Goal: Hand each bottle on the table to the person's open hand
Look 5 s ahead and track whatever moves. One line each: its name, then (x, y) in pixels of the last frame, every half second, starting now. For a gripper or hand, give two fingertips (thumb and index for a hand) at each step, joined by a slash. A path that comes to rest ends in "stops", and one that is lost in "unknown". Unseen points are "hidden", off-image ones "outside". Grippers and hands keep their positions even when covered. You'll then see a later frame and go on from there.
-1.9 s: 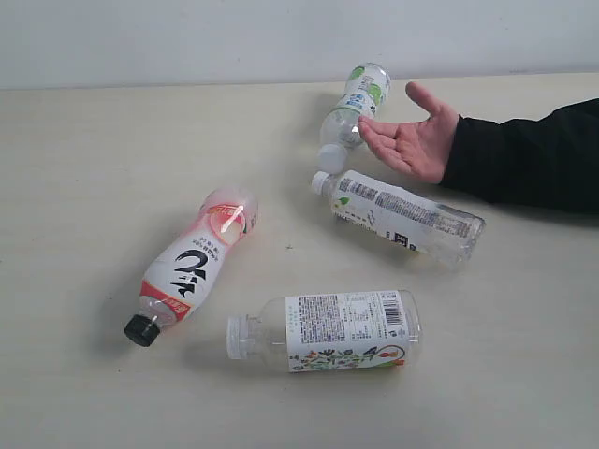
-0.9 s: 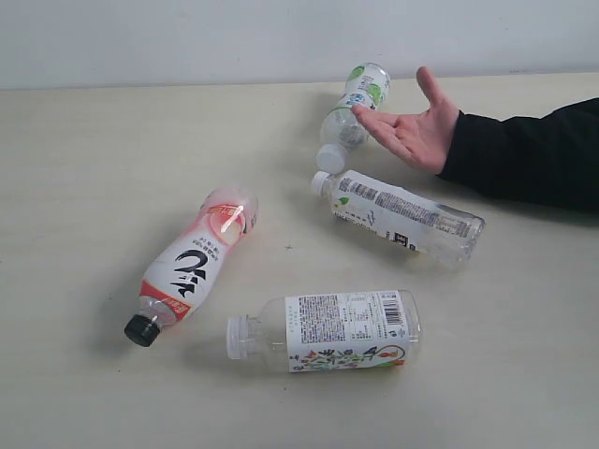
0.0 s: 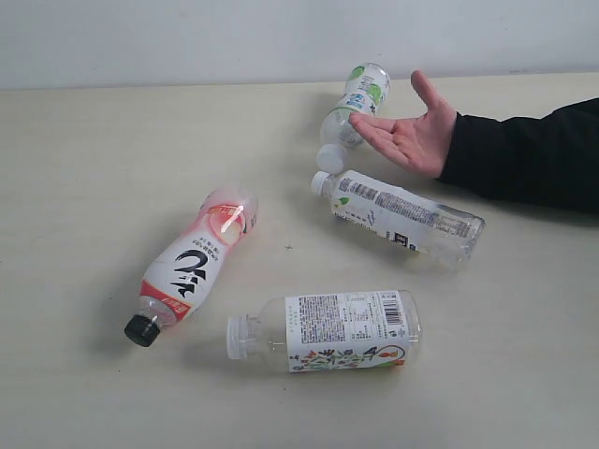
person's hand: (416, 73)/(352, 115) (416, 73)/(350, 116) (414, 75)/(349, 115) (410, 79)/(348, 111) stops
robot's left gripper: outside (33, 427)/(34, 428) outside outside outside (26, 408)/(27, 409) outside outside outside outside outside

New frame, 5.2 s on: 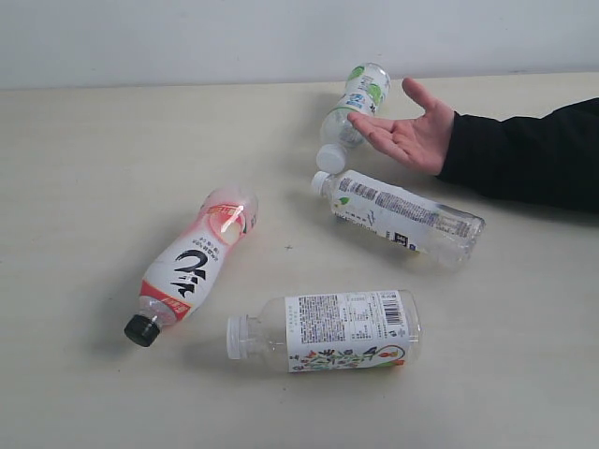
pink and white bottle with black cap: (195, 262) (195, 262) (195, 262) (195, 262) (200, 265) (201, 248) (254, 163) (392, 74) (426, 90) (432, 111) (427, 126)
person's hand: (406, 81)/(350, 115) (406, 81)/(350, 114) (406, 81)/(350, 114) (406, 81)/(350, 114) (406, 80)/(350, 114) (406, 81)/(350, 114) (406, 81)/(350, 115) (408, 81)/(353, 110) (413, 82)/(355, 113) (423, 79)/(359, 121) (436, 68)/(365, 126)
robot's left gripper: outside outside (90, 211)/(141, 236) (166, 232)/(222, 269) (180, 254)/(232, 289) (182, 251)/(215, 278) (225, 148)/(265, 166) (379, 74)/(429, 62) (416, 80)/(463, 60) (415, 127)/(456, 103) (410, 139)/(449, 115)

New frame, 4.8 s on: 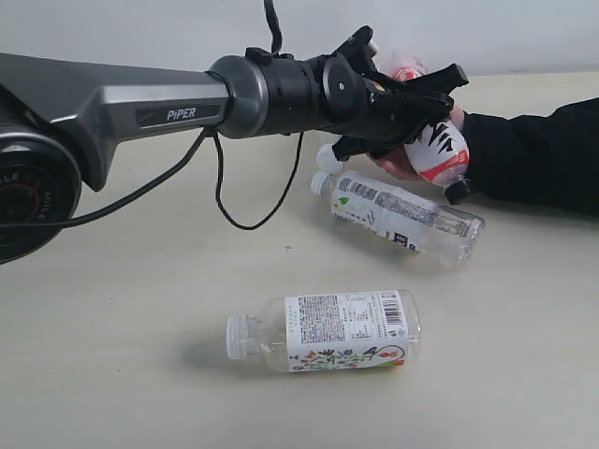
pink and white bottle with black cap: (427, 126) (427, 126) (427, 122) (435, 107) (440, 98) hidden hidden hidden hidden hidden hidden
person's hand: (432, 75)/(363, 126) (437, 61)/(368, 125) (433, 64)/(373, 120) (441, 65)/(378, 104) (446, 66)/(381, 94) outside outside outside (422, 65)/(354, 112) (424, 73)/(357, 123) (429, 74)/(361, 118)
robot's left gripper: (410, 139)/(449, 115) (407, 141)/(452, 113) (405, 139)/(458, 108) (382, 85)/(443, 58) (412, 62)/(414, 62) (397, 80)/(397, 80) (343, 127)/(344, 127) (339, 157)/(339, 157) (257, 93)/(257, 93) (235, 32)/(235, 33) (130, 24)/(130, 25)

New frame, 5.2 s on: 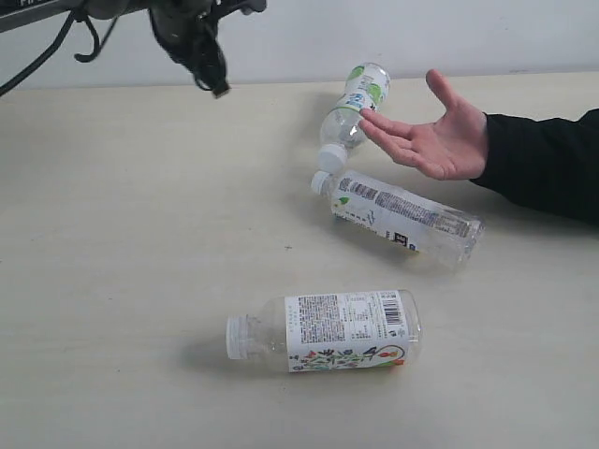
wide clear bottle with floral label: (329, 332) (329, 332) (329, 332) (329, 332) (329, 332) (329, 332) (329, 332) (329, 332) (329, 332) (329, 332) (335, 270)
person's hand: (431, 72)/(361, 111) (434, 75)/(364, 118) (435, 77)/(367, 123) (435, 78)/(372, 124) (435, 70)/(378, 104) (435, 66)/(376, 94) (434, 65)/(369, 92) (433, 65)/(362, 95) (432, 68)/(367, 94) stops
robot's left gripper: (188, 54)/(188, 55) (336, 34)/(344, 38) (335, 67)/(372, 84) (329, 116)/(368, 152) (317, 122)/(357, 163) (307, 131)/(341, 177) (322, 146)/(348, 184) (328, 202)/(341, 239) (320, 278)/(306, 356) (321, 304)/(316, 382) (316, 324)/(312, 380)

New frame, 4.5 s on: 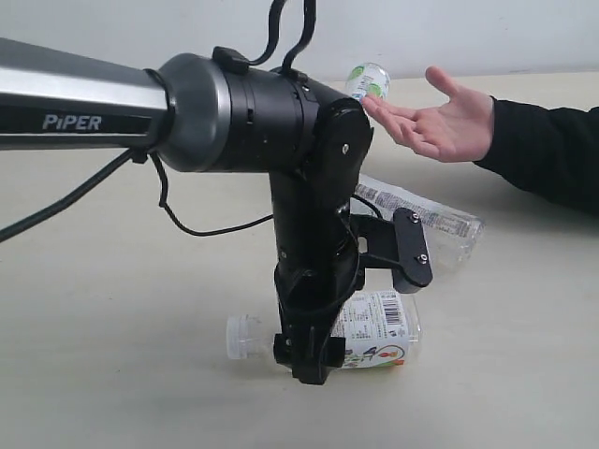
wide clear bottle with floral label: (329, 332) (335, 266) (341, 199) (360, 141) (424, 123) (434, 139) (439, 153) (439, 155) (499, 108) (575, 49) hidden
person's hand: (430, 70)/(367, 95) (429, 71)/(367, 96) (429, 71)/(367, 97) (430, 74)/(367, 103) (440, 83)/(372, 123) (457, 99)/(384, 135) (474, 119)/(393, 147) (474, 120)/(395, 148) (503, 73)/(437, 95) (540, 14)/(488, 30) outside
robot's left gripper: (321, 305)/(316, 383) (316, 325)/(312, 378) (328, 237)/(321, 293) (346, 117)/(327, 176) (425, 75)/(380, 127) (453, 93)/(406, 133) (454, 117)/(409, 150) (453, 114)/(407, 148) (446, 90)/(390, 140) (328, 43)/(327, 45) (276, 31)/(276, 32)

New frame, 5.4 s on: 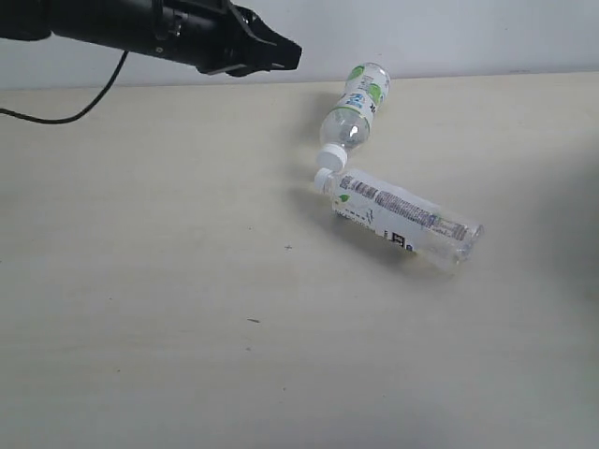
person's hand: outside outside outside (582, 2)/(569, 11) (451, 22)/(391, 62) (429, 50)/(366, 90) (419, 62)/(357, 101) (417, 63)/(358, 100) stops
robot's left gripper: (300, 58)/(301, 59) (297, 107)/(300, 107) (306, 132)/(307, 132) (307, 143)/(308, 144) (302, 111)/(302, 112) (246, 89)/(246, 90) (144, 47)/(144, 47) (181, 84)/(182, 85) (154, 145)/(154, 145) (106, 318)/(107, 319) outside

